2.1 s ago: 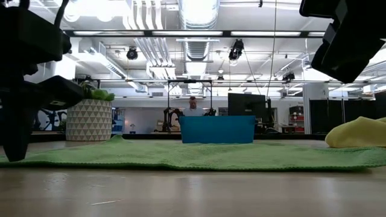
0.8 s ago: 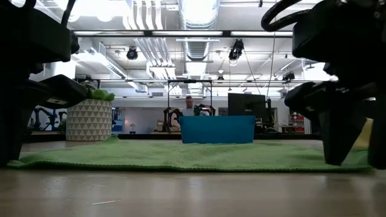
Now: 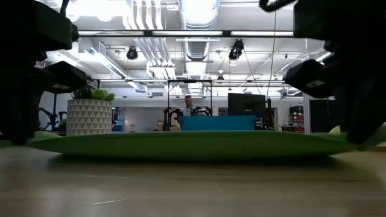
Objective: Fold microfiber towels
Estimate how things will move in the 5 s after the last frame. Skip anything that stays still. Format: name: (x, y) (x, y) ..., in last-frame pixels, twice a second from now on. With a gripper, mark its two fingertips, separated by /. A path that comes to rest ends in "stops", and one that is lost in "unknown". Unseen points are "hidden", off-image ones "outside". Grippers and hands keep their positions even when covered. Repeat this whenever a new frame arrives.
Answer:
green microfiber towel: (196, 146) (198, 143) (200, 139) (202, 136) (207, 141) (205, 143) (201, 142) (196, 143) (199, 146) (198, 148) (173, 150)
robot's left gripper: (30, 141)/(30, 141) outside (31, 88)/(31, 88) (70, 115)/(70, 115) (95, 126)/(95, 126) (109, 126)/(109, 126) (106, 128)/(106, 128) (100, 136)/(100, 136) (109, 131)/(108, 133) (110, 118)/(107, 116) (72, 151)/(71, 151)
robot's right gripper: (349, 145)/(348, 145) (371, 102)/(371, 102) (371, 75)/(371, 75) (331, 111)/(331, 111) (297, 118)/(297, 118) (282, 124)/(282, 124) (281, 128)/(281, 128) (275, 131)/(275, 131) (273, 132)/(272, 133) (261, 93)/(262, 101) (245, 83)/(248, 92)

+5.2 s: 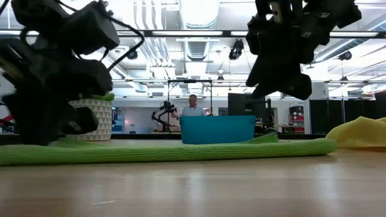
green microfiber towel: (163, 151) (162, 151) (146, 154) (126, 160) (124, 160) (125, 162) (131, 175) (133, 178) (133, 178) (133, 178) (132, 174)
robot's left gripper: (39, 151)/(39, 151) (95, 121)/(95, 121) (94, 156)/(94, 156) (76, 152)/(76, 152) (91, 122)/(91, 122) (73, 156)/(73, 156) (78, 170)/(78, 170) (45, 158)/(45, 158) (3, 158)/(3, 158) (20, 142)/(20, 142) (144, 110)/(144, 110)
robot's right gripper: (248, 88)/(251, 97) (250, 130)/(257, 134) (247, 149)/(247, 149) (231, 122)/(231, 122) (200, 78)/(200, 78) (217, 70)/(217, 70) outside outside (225, 177)/(170, 136) outside/(183, 216) outside

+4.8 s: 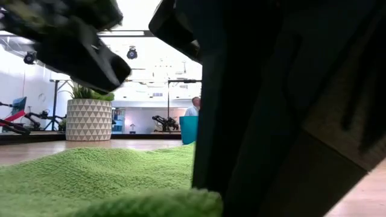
green microfiber towel: (133, 179) (131, 167) (128, 123) (136, 96) (161, 107) (193, 123) (223, 137) (235, 136) (235, 138) (239, 139) (244, 138)
robot's left gripper: (113, 89)/(113, 89) (146, 163)/(146, 163) (138, 165)/(138, 165) (136, 158)/(136, 158) (174, 124)/(174, 124) (167, 148)/(167, 148) (173, 138)/(173, 138) (178, 131)/(178, 131) (180, 133)/(180, 133) (186, 128)/(186, 128) (177, 146)/(177, 146)
robot's right gripper: outside outside (168, 19)/(168, 19) (208, 30)/(208, 30) (208, 33)/(208, 33) (227, 89)/(227, 89) (249, 94)/(249, 94) (248, 98)/(248, 98) (247, 110)/(247, 110) (242, 111)/(242, 111) (240, 120)/(240, 120)

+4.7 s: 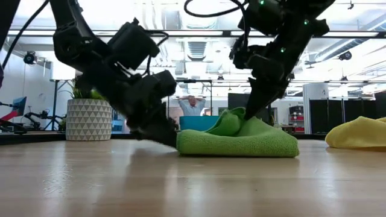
green microfiber towel: (241, 139) (245, 137) (249, 135) (252, 134) (247, 139) (243, 141) (238, 141) (234, 141) (232, 142) (231, 143) (230, 144)
robot's left gripper: (181, 145)/(181, 145) (182, 125)/(182, 125) (195, 145)/(195, 145) (191, 161)/(191, 161) (188, 163)/(188, 163) (187, 163)/(187, 163) (186, 163)/(186, 163) (187, 159)/(187, 159) (187, 143)/(187, 143) (192, 111)/(192, 111) (204, 97)/(204, 97)
robot's right gripper: (246, 117)/(246, 117) (243, 115)/(243, 115) (243, 84)/(243, 84) (235, 95)/(235, 95) (235, 119)/(235, 119) (232, 132)/(232, 132) (226, 129)/(226, 129) (223, 115)/(227, 117) (239, 108)/(243, 112) (248, 152)/(251, 152) (244, 135)/(246, 136)

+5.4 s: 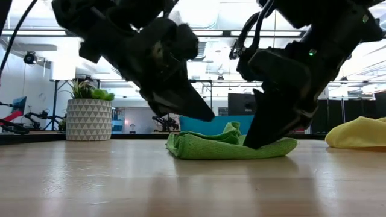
green microfiber towel: (229, 145) (228, 145) (229, 145) (229, 145) (229, 145) (230, 146) (233, 146) (217, 148) (212, 149) stops
robot's left gripper: (209, 116)/(209, 116) (215, 145)/(215, 145) (195, 109)/(195, 109) (191, 106)/(191, 106) (202, 129)/(202, 129) (167, 105)/(167, 105) (199, 119)/(199, 119) (161, 125)/(161, 125) (154, 96)/(148, 92) (159, 155)/(134, 156) (165, 155)/(154, 161)
robot's right gripper: (245, 152)/(247, 152) (245, 156)/(247, 156) (248, 158)/(250, 158) (249, 159)/(251, 159) (249, 158)/(251, 159) (247, 136)/(248, 138) (235, 77)/(237, 80) (244, 72)/(245, 75) (278, 114)/(263, 117) (301, 162)/(270, 155) (288, 160)/(259, 150)

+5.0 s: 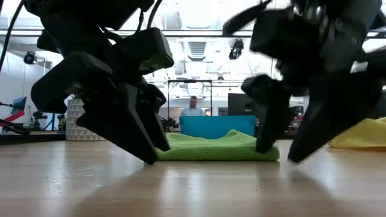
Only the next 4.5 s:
green microfiber towel: (212, 148) (208, 147) (204, 146) (202, 130) (200, 113) (189, 125) (178, 133) (172, 136) stops
robot's left gripper: (165, 155)/(154, 161) (159, 159)/(154, 162) (155, 162)/(150, 165) (159, 90)/(159, 90) (152, 77)/(152, 77) (144, 104)/(144, 104) (136, 117)/(136, 117) (139, 119)/(139, 117) (145, 109)/(149, 106) (144, 141)/(145, 141)
robot's right gripper: (288, 160)/(259, 150) (254, 140)/(241, 131) (258, 169)/(247, 159) (278, 105)/(278, 105) (255, 82)/(255, 82) (236, 105)/(236, 105) (213, 115)/(213, 115) (209, 116)/(209, 116) stops

